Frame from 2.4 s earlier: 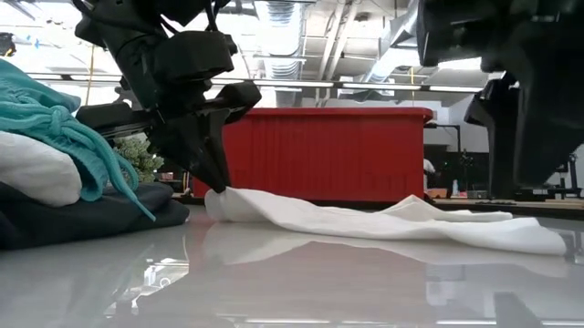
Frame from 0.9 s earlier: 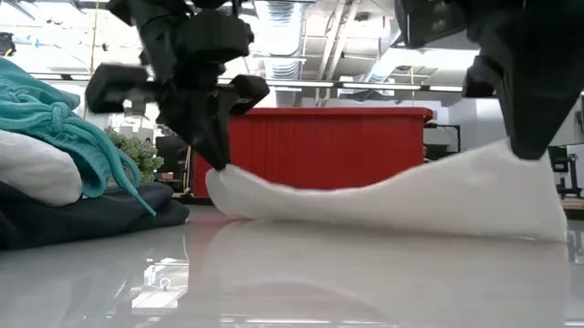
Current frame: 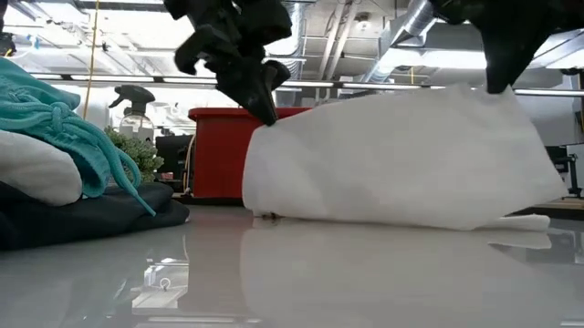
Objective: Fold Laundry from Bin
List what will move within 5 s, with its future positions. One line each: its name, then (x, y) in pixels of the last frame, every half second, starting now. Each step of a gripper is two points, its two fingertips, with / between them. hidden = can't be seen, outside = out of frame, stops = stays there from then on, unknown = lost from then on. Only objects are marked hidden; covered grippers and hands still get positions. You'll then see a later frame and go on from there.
white pants: (401, 164) (411, 172) (416, 179) (407, 189) (404, 201) (401, 208) (401, 208) (401, 208) (401, 208) (401, 208) (333, 197)
robot's left gripper: (274, 124)/(274, 124) (298, 139)/(298, 139) (299, 150)/(299, 150) (309, 160)/(309, 160) (313, 182)/(313, 182) (316, 178)/(316, 180) (311, 123)/(309, 118) (255, 48)/(252, 42) (233, 47)/(229, 40) (226, 57)/(222, 50) (214, 81)/(210, 76)
robot's right gripper: (499, 95)/(500, 95) (499, 113)/(500, 113) (512, 134)/(512, 134) (500, 164)/(500, 164) (492, 189)/(497, 187) (479, 191)/(494, 184) (363, 165)/(372, 165) (296, 181)/(309, 179) (293, 223)/(306, 209) (296, 215)/(298, 214) (245, 170)/(247, 170)

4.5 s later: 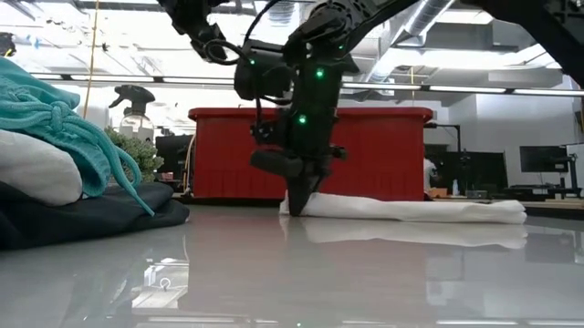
white pants: (401, 208) (333, 197) (318, 191) (329, 187) (338, 180) (338, 176) (338, 171) (336, 167) (333, 164) (383, 171) (418, 175)
robot's left gripper: (226, 57)/(222, 50) (214, 81)/(210, 76) (221, 76)/(218, 72) (261, 43)/(256, 39) (286, 79)/(285, 79) (336, 171)/(336, 171) (307, 195)/(307, 195) (347, 221)/(347, 221) (320, 254)/(320, 254) (294, 277)/(294, 277) (289, 278)/(289, 278)
robot's right gripper: (296, 215)/(298, 214) (245, 170)/(247, 170) (260, 168)/(262, 168) (278, 151)/(281, 151) (293, 130)/(297, 131) (297, 117)/(300, 119) (291, 106)/(294, 108) (286, 102)/(290, 105) (278, 94)/(283, 98) (404, 105)/(410, 109) (446, 86)/(450, 87)

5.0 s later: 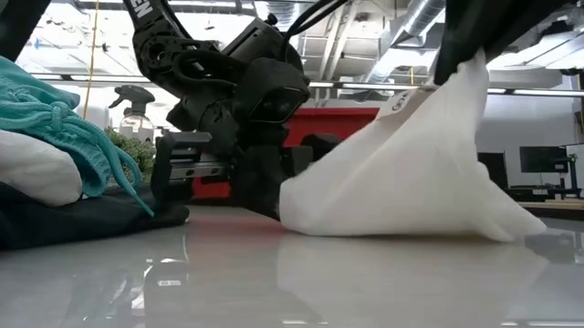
white pants: (418, 175) (409, 182) (406, 189) (390, 196) (370, 204) (366, 204) (365, 204) stops
robot's left gripper: (289, 278)/(289, 278) (277, 272)/(277, 272) (302, 205)/(294, 203) (291, 181)/(285, 179) (270, 194)/(263, 192) (260, 192)/(253, 188) (231, 157)/(223, 152) (207, 51)/(198, 42) (198, 52)/(190, 44) (203, 60)/(197, 54) (204, 62)/(198, 56)
robot's right gripper: (446, 86)/(450, 87) (462, 118)/(466, 118) (435, 127)/(439, 127) (406, 137)/(410, 137) (417, 186)/(428, 182) (390, 190)/(415, 179) (333, 146)/(356, 135) (328, 161)/(327, 169) (338, 185)/(332, 193) (335, 202)/(330, 207) (329, 208)/(326, 211)

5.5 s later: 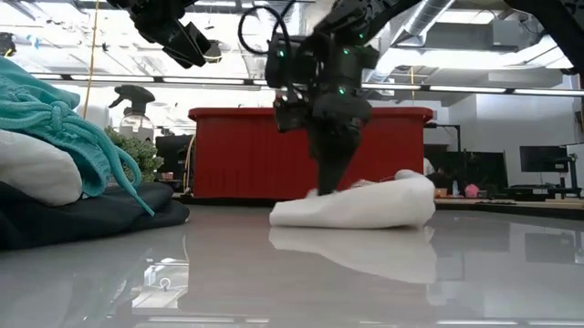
white pants: (360, 204) (320, 202) (295, 201) (295, 201) (294, 201) (291, 202) (288, 203) stops
robot's left gripper: (203, 63)/(197, 57) (203, 63)/(197, 57) (203, 63)/(197, 57) (228, 71)/(226, 66) (253, 40)/(252, 32) (253, 44)/(253, 36) (259, 64)/(260, 56) (256, 79)/(257, 72) (243, 132)/(246, 109) (243, 196)/(258, 188) (231, 198)/(252, 194)
robot's right gripper: (323, 199)/(323, 199) (290, 188)/(289, 188) (277, 188)/(277, 188) (276, 119)/(283, 126) (307, 62)/(313, 70) (316, 152)/(317, 152) (309, 217)/(310, 218) (298, 131)/(303, 137) (347, 39)/(352, 51) (360, 43)/(366, 55) (361, 37)/(367, 50)

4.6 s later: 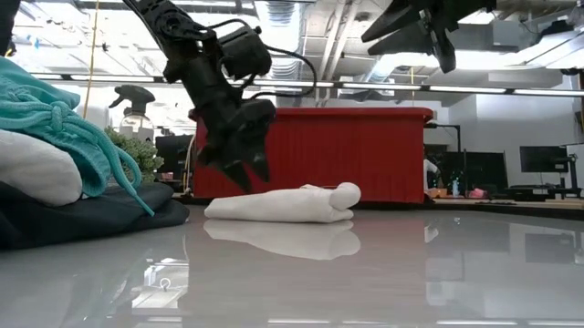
white pants: (286, 204) (286, 204) (286, 204) (287, 204) (290, 204) (292, 198) (289, 194) (284, 195) (278, 196) (255, 161) (217, 106)
robot's left gripper: (252, 192)/(268, 183) (229, 200)/(251, 194) (239, 202)/(261, 195) (238, 223)/(255, 219) (259, 224)/(259, 224) (268, 179)/(268, 179) (262, 182)/(262, 182) (260, 184)/(260, 184) (264, 181)/(264, 181) (258, 167)/(258, 167) (221, 94)/(221, 94)
robot's right gripper: (361, 42)/(367, 54) (360, 36)/(367, 49) (360, 35)/(366, 48) (360, 33)/(366, 46) (360, 32)/(366, 46) (401, 98)/(413, 111) (326, 157)/(355, 191) (309, 196)/(335, 226) (324, 217)/(329, 221) (289, 179)/(291, 181) (236, 93)/(238, 95)

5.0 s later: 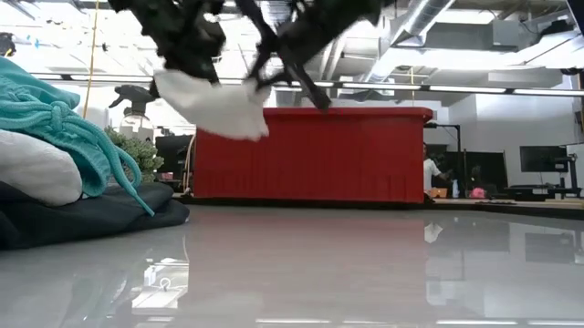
white pants: (217, 106) (147, 53) (91, 29) (47, 33) (20, 39) (13, 39) (9, 38) (9, 38) (9, 38) (9, 38) hidden
robot's left gripper: (221, 94)/(221, 94) (169, 42)/(169, 42) outside outside outside outside outside outside outside outside outside
robot's right gripper: (236, 93)/(238, 95) (166, 48)/(168, 51) outside outside outside outside/(19, 15) outside/(61, 58) outside/(96, 26) outside outside outside

